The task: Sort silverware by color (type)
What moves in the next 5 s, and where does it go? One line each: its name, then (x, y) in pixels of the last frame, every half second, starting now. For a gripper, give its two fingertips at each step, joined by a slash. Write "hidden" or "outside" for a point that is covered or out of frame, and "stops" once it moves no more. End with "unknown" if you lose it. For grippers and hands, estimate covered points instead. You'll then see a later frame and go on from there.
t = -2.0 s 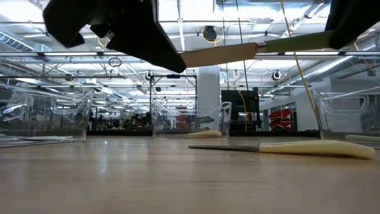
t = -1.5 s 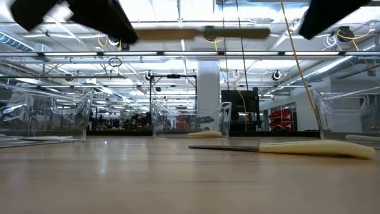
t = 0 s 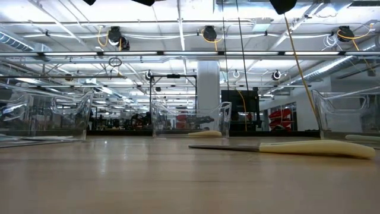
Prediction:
green-handled knife: hidden hidden (190, 2) hidden hidden hidden (198, 3) (199, 2) (210, 3) (228, 5) (254, 4)
robot's left gripper: (152, 3)/(152, 3) (150, 5)/(150, 5) (148, 8)/(148, 8) (146, 5)/(146, 5) outside outside (144, 14)/(144, 15) (139, 3)/(139, 15) outside outside outside
robot's right gripper: outside outside outside outside outside outside/(205, 2) outside (199, 3)/(201, 6) outside outside outside

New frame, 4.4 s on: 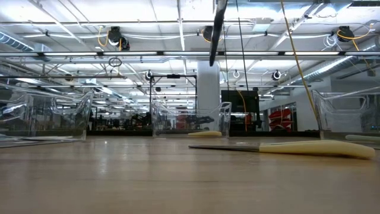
green-handled knife: (221, 5) (247, 4) (294, 3) (357, 3) (372, 15) (370, 32) (369, 46) (372, 51) (372, 61) (370, 61) (374, 55)
robot's left gripper: outside outside outside outside outside (161, 0)/outside (161, 10)/(153, 5) (160, 11)/(152, 5) (160, 12)/(152, 6) (156, 20)/(147, 15) (161, 51)/(153, 53)
robot's right gripper: outside outside outside outside (350, 1)/(351, 3) (362, 38)/(364, 39) (378, 69)/outside (379, 76)/outside outside (371, 84)/(375, 83) outside

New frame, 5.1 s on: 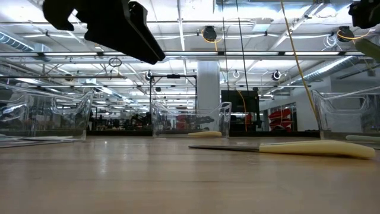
yellow-handled knife: (283, 149) (283, 149) (283, 149) (283, 149) (283, 149) (281, 149) (279, 150) (260, 135) (230, 112) (224, 111) (217, 105)
robot's left gripper: (163, 56)/(156, 58) (166, 58)/(160, 60) (173, 57)/(168, 58) (176, 63)/(174, 63) (177, 65)/(173, 64) (176, 65)/(173, 64) (174, 66)/(170, 65) (175, 66)/(171, 65) (172, 65)/(167, 64) (172, 61)/(167, 64) (178, 45)/(172, 47)
robot's right gripper: outside (369, 70)/(377, 71) outside (305, 48)/(297, 64) (303, 109)/(299, 111) (324, 144)/(316, 139) (331, 169)/(326, 164) (311, 150)/(307, 147) (268, 104)/(267, 102) (264, 111)/(263, 108) (259, 99)/(256, 96)

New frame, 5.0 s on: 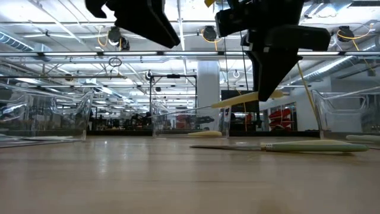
yellow-handled knife: (217, 105) (212, 94) (207, 85) (203, 94) (196, 90) (189, 86) (188, 97) (190, 116) (192, 121) (196, 131) (198, 134)
robot's left gripper: (178, 45)/(172, 47) (164, 48)/(160, 50) (152, 56)/(151, 58) (144, 51)/(142, 52) (144, 51)/(143, 52) (144, 51)/(143, 52) (144, 51)/(143, 51) (144, 51)/(143, 52) (144, 52)/(143, 52) (143, 59)/(143, 61) (144, 61)/(143, 63)
robot's right gripper: (259, 99)/(256, 96) (247, 85)/(244, 83) (237, 81)/(235, 79) (226, 90)/(225, 88) (212, 90)/(212, 89) (207, 88)/(208, 88) (205, 98)/(206, 98) (208, 116)/(209, 115) (208, 120)/(210, 118) (195, 108)/(197, 106) (185, 102)/(186, 100)

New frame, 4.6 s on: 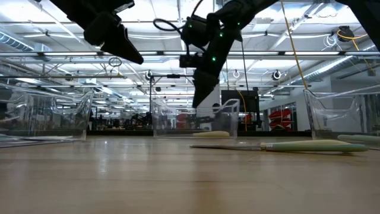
green-handled knife: (279, 147) (279, 147) (279, 147) (279, 147) (279, 147) (279, 147) (279, 147) (279, 147) (279, 147) (279, 147) (266, 146)
robot's left gripper: (143, 61)/(143, 63) (143, 61)/(143, 64) (144, 61)/(143, 63) (144, 61)/(143, 63) (144, 61)/(143, 63) (144, 61)/(144, 62) (147, 60)/(148, 56) (155, 32)/(153, 22) (154, 25)/(152, 16) (155, 23)/(154, 13) (161, 30)/(161, 25)
robot's right gripper: (193, 107)/(194, 105) (182, 98)/(183, 96) (186, 107)/(187, 106) (206, 119)/(207, 116) (200, 119)/(201, 117) (213, 112)/(214, 111) (252, 92)/(252, 92) (274, 106)/(270, 103) (281, 125)/(276, 120) (283, 144)/(280, 138) (275, 152)/(271, 148)

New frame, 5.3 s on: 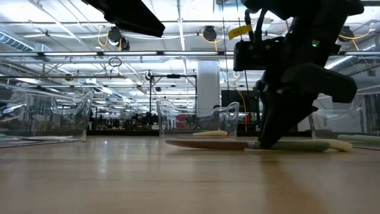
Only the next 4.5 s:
green-handled knife: (248, 145) (244, 145) (241, 144) (240, 144) (238, 144) (238, 143) (239, 141) (240, 138) (231, 99) (215, 37)
robot's left gripper: (162, 34)/(163, 29) (162, 34)/(163, 28) (169, 56)/(165, 54) (186, 101)/(180, 108) (178, 117)/(171, 125) (182, 134)/(177, 145) (180, 142)/(179, 142) (179, 142)/(179, 142) (184, 105)/(184, 105) (183, 49)/(183, 49)
robot's right gripper: (262, 149)/(261, 148) (259, 144)/(258, 143) (257, 143)/(255, 143) (253, 143)/(252, 142) (253, 143)/(252, 142) (253, 143)/(252, 142) (252, 142)/(251, 142) (259, 115)/(253, 111) (325, 85)/(306, 81) (269, 26)/(266, 21)

